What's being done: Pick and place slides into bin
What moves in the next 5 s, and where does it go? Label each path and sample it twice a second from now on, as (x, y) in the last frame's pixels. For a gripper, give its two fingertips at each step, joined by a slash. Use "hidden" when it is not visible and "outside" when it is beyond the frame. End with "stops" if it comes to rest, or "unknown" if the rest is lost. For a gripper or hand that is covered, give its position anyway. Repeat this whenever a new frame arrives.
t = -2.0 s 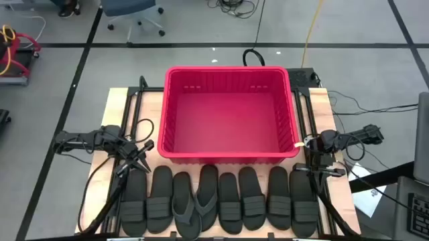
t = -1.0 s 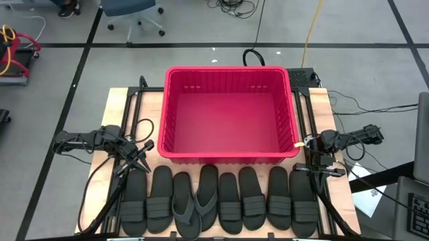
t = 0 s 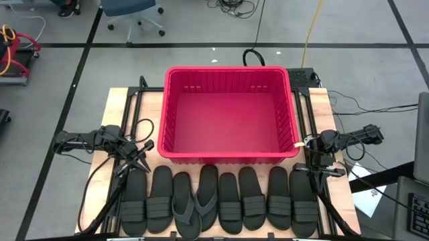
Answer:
robot's left gripper: (150, 173)/(149, 174) (150, 173)/(149, 174) (151, 172)/(150, 173) (151, 172)/(150, 173) (151, 172)/(150, 173) (151, 172)/(150, 173) (154, 163)/(153, 164) (154, 161)/(153, 163) (156, 155)/(155, 156) (159, 150)/(158, 152) (158, 150)/(157, 151)
robot's right gripper: (319, 193)/(319, 193) (304, 184)/(304, 184) (309, 170)/(309, 170) (310, 146)/(310, 146) (295, 129)/(295, 129) (284, 135)/(284, 135) (282, 133)/(282, 133) (284, 146)/(284, 146) (291, 163)/(291, 163) (303, 179)/(303, 179) (303, 181)/(303, 181)

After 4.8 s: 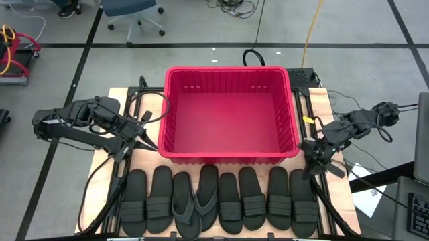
black slide sandal: (304, 203) (304, 203) (304, 203) (304, 203) (304, 203) (304, 203) (304, 203) (304, 203) (304, 203) (305, 206) (310, 214)
robot's right gripper: (303, 181)/(303, 181) (308, 186)/(307, 183) (316, 187)/(315, 182) (308, 198)/(308, 194) (305, 204)/(305, 201) (305, 207)/(305, 204) (306, 208)/(305, 206) (306, 208)/(305, 208) (306, 208)/(305, 208) (307, 211)/(307, 211) (312, 216)/(312, 216)

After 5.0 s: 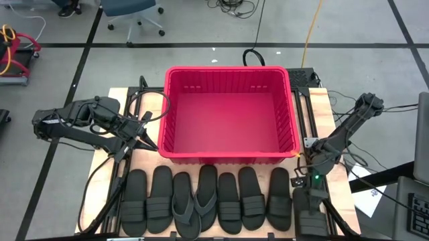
black slide sandal: (310, 214) (318, 214) (310, 198) (291, 172) (271, 147) (261, 135) (261, 137) (253, 120) (256, 120) (258, 119) (261, 120)
robot's right gripper: (312, 216)/(312, 216) (321, 218)/(321, 218) (331, 213)/(331, 213) (310, 188)/(310, 188) (281, 151)/(281, 151) (270, 139)/(270, 139) (270, 141)/(270, 141) (256, 125)/(256, 125) (253, 107)/(253, 107) (257, 122)/(257, 122) (264, 124)/(264, 124)

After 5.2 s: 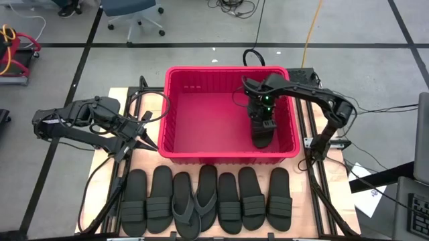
robot's left gripper: (158, 150)/(158, 151) (158, 150)/(157, 151) (158, 150)/(157, 151) (158, 150)/(157, 151) (158, 150)/(157, 151) (158, 150)/(157, 151) (158, 150)/(158, 151) (159, 149)/(158, 150) (161, 144)/(161, 146) stops
robot's right gripper: (263, 125)/(263, 125) (266, 124)/(266, 124) (266, 123)/(266, 123) (267, 124)/(267, 122) (266, 125)/(267, 121) (269, 122)/(270, 117) (272, 118)/(273, 111) (283, 141)/(280, 134) (297, 176)/(293, 170) (306, 199)/(301, 193) (300, 200)/(296, 194)

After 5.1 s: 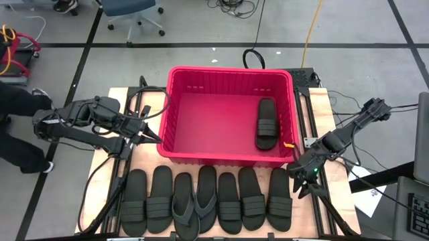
robot's right gripper: (300, 199)/(295, 194) (295, 188)/(292, 182) (300, 197)/(297, 191) (293, 200)/(291, 195) (290, 203)/(288, 199) (288, 202)/(286, 197) (287, 202)/(285, 198) (288, 204)/(286, 200) stops

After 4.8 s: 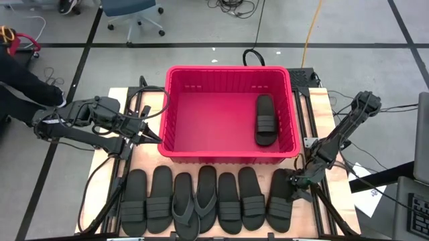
black slide sandal: (280, 201) (280, 202) (282, 206) (286, 214) (293, 212) (287, 179) (274, 141) (251, 108) (242, 100) (241, 110) (243, 114)
robot's left gripper: (162, 142)/(162, 143) (162, 142)/(162, 143) (162, 142)/(162, 143) (162, 142)/(162, 143) (162, 142)/(162, 143) (163, 140)/(163, 141) (167, 130)/(166, 132) stops
robot's right gripper: (287, 203)/(286, 200) (287, 208)/(285, 204) (288, 210)/(288, 210) (294, 218)/(294, 218) (306, 220)/(306, 220) (303, 189)/(303, 189) (281, 148)/(281, 148) (253, 117)/(253, 117) (243, 108)/(243, 108) (242, 118)/(242, 118) (250, 122)/(250, 121)

